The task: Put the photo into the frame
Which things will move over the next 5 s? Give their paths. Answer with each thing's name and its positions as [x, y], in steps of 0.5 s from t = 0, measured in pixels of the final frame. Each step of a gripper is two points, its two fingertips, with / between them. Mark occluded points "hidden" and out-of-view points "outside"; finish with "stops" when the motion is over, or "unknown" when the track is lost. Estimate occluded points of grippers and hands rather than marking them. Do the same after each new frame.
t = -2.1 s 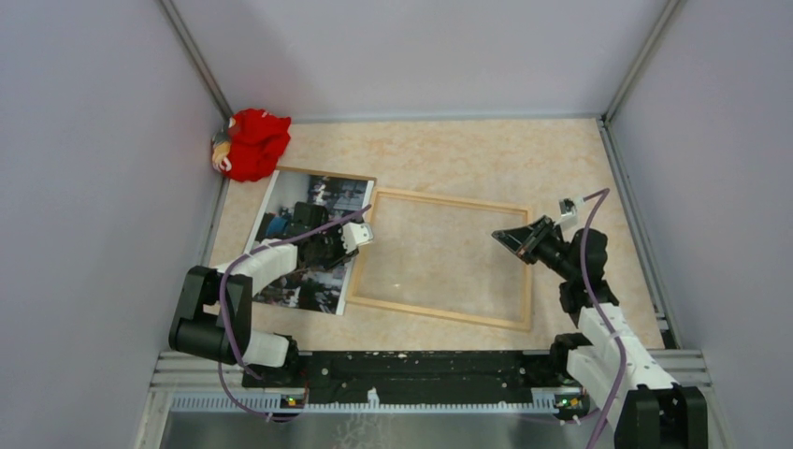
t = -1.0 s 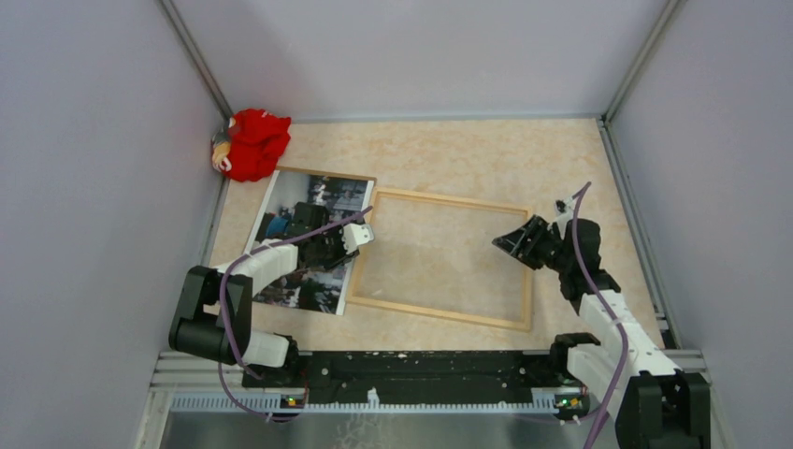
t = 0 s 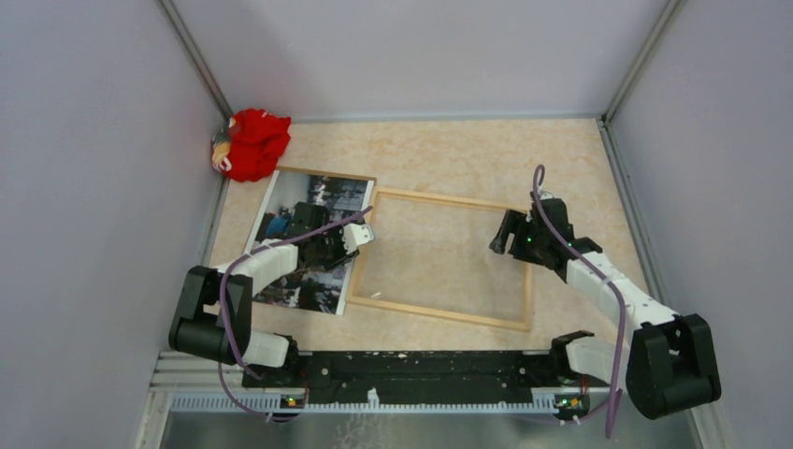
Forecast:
robot's left gripper: [348, 250]/[351, 261] [348, 251]/[352, 261] [348, 251]/[352, 261] [349, 251]/[352, 261] [349, 251]/[352, 262] [353, 239]/[357, 255] [292, 200]/[307, 224] [240, 229]/[260, 245] [226, 230]/[247, 242] [278, 224]/[294, 240] [275, 225]/[292, 241]
robot's right gripper: [492, 245]/[517, 252] [492, 252]/[521, 256] [493, 250]/[525, 251] [491, 253]/[524, 252] [491, 250]/[524, 251] [460, 198]/[488, 195] [377, 160]/[400, 148] [380, 185]/[399, 174] [374, 196]/[392, 189] [402, 198]/[415, 193] [408, 200]/[419, 194]

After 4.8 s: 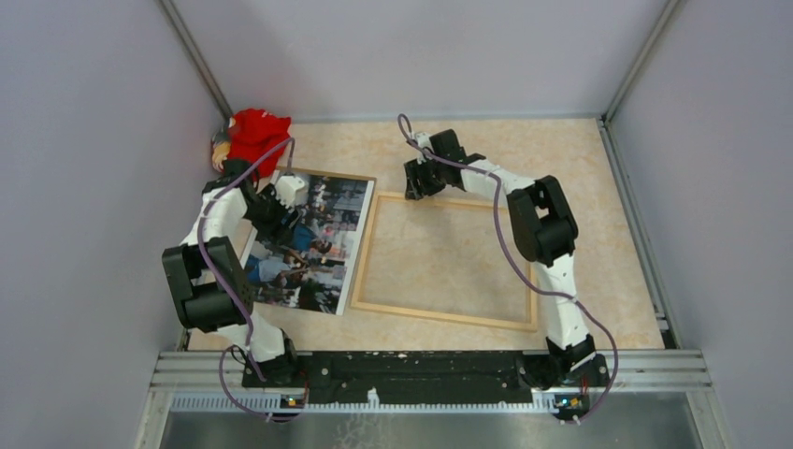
wooden picture frame: [450, 258] [443, 261] [435, 260] [448, 253] [460, 246] [471, 241] stops
clear pane: [450, 258] [443, 261] [435, 260] [448, 253] [460, 246] [471, 241] stops
printed photo: [306, 239] [303, 238] [287, 232] [287, 232] [287, 232] [286, 232] [288, 232] [289, 232] [289, 232] [291, 232] [304, 236]
brown backing board: [307, 236] [305, 235] [290, 229] [289, 229] [289, 229] [289, 229] [290, 229] [290, 229] [290, 229] [292, 230] [305, 233]
robot's left gripper: [276, 225]/[292, 241] [274, 225]/[291, 241] [275, 227]/[291, 243] [300, 227]/[315, 245] [248, 207]/[269, 219] [193, 218]/[218, 226] [211, 224]/[233, 233] [251, 239]/[270, 250] [194, 210]/[217, 220] [201, 214]/[222, 224] [221, 216]/[241, 227]
robot's right gripper: [407, 197]/[418, 192] [414, 198]/[420, 195] [441, 194]/[444, 192] [509, 193]/[513, 193] [498, 177]/[517, 181] [368, 204]/[388, 203] [361, 227]/[386, 228] [365, 223]/[390, 226] stops

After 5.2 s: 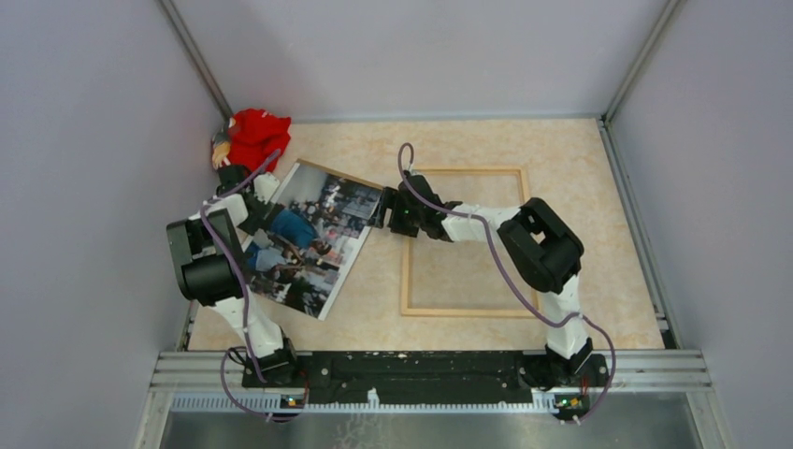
robot's left gripper: [234, 220]/[252, 232] [245, 228]/[263, 238] stops
robot's right gripper: [370, 223]/[392, 229] [371, 221]/[392, 229] [367, 219]/[386, 227] [363, 224]/[384, 229] [358, 221]/[382, 223] [365, 221]/[389, 223] [363, 219]/[387, 220] [360, 218]/[385, 219] [363, 220]/[387, 221] [361, 218]/[385, 218] [349, 218]/[374, 215]

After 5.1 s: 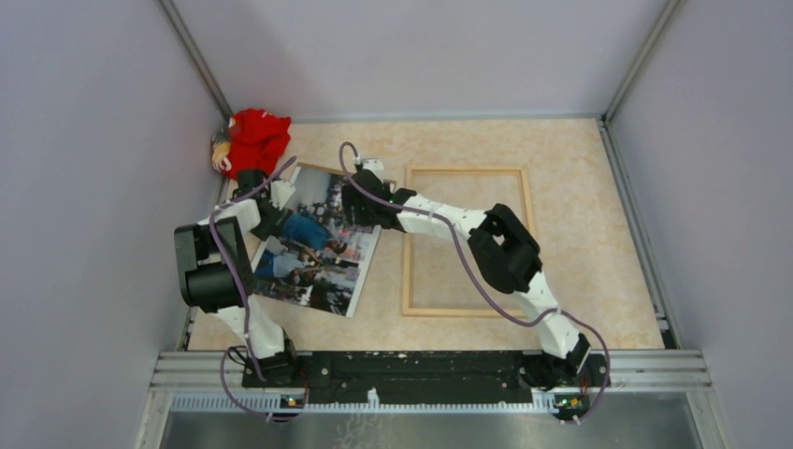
robot's left gripper: [249, 228]/[264, 238] [249, 225]/[264, 234] [258, 221]/[274, 228] [259, 221]/[275, 230] [258, 219]/[272, 227] [261, 216]/[272, 224] [262, 216]/[273, 223] [265, 214]/[278, 220] [272, 207]/[284, 212] stops
robot's right gripper: [347, 219]/[371, 216] [364, 217]/[389, 216] [367, 212]/[392, 213] [366, 213]/[391, 214] [361, 229]/[387, 230] [356, 232]/[383, 228] [339, 224]/[366, 217] [366, 236]/[394, 235] [368, 227]/[396, 229] [366, 225]/[393, 229] [364, 221]/[390, 225]

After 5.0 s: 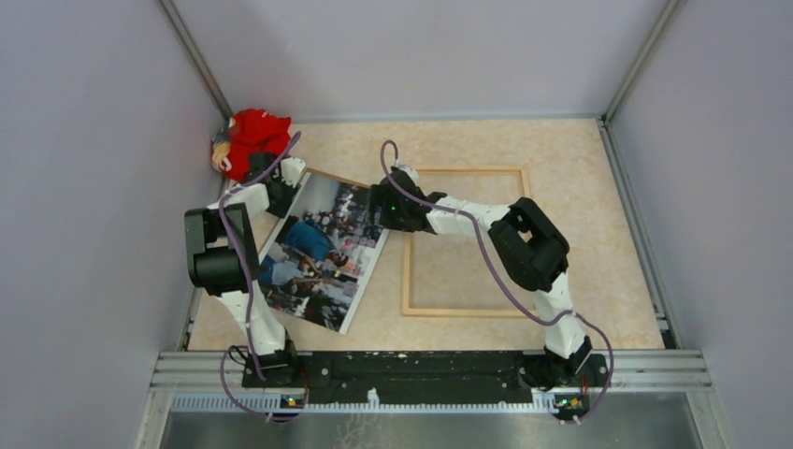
printed photo: [322, 249] [322, 248] [316, 245] [310, 246] [308, 246] [311, 249] [313, 251] [350, 215] [455, 168] [516, 213] [499, 237]
robot's left gripper: [273, 206]/[286, 213] [273, 206]/[285, 213] [274, 207]/[285, 213] [274, 207]/[285, 213] [273, 207]/[285, 213] [273, 207]/[285, 213] [273, 207]/[285, 213] [260, 206]/[283, 215] [241, 186]/[272, 196] [234, 190]/[266, 200] [231, 194]/[263, 202]
robot's right gripper: [364, 221]/[390, 225] [363, 219]/[389, 224] [349, 212]/[376, 216] [348, 202]/[364, 215] [348, 191]/[357, 206] [350, 208]/[363, 217] [362, 220]/[371, 223] [377, 206]/[377, 206] [519, 101]/[519, 101] [444, 159]/[444, 159] [438, 212]/[438, 212]

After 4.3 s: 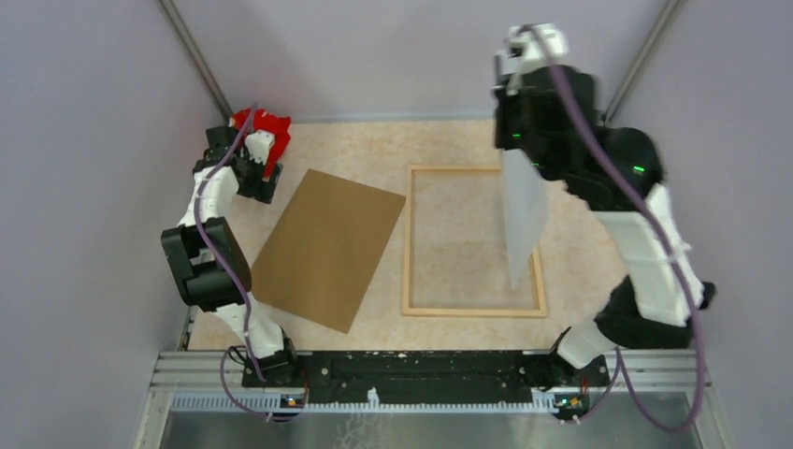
printed photo: [522, 205] [505, 229] [489, 248] [480, 248] [470, 248] [470, 235] [473, 235] stops
robot's right gripper: [494, 112]/[494, 112] [439, 212]/[439, 212] [423, 208]/[423, 208] [434, 199]/[434, 199] [439, 192]/[439, 192] [452, 174]/[452, 174] [456, 180]/[456, 180] [462, 184]/[462, 184] [459, 184]/[459, 184] [450, 186]/[468, 193] [437, 183]/[470, 194]

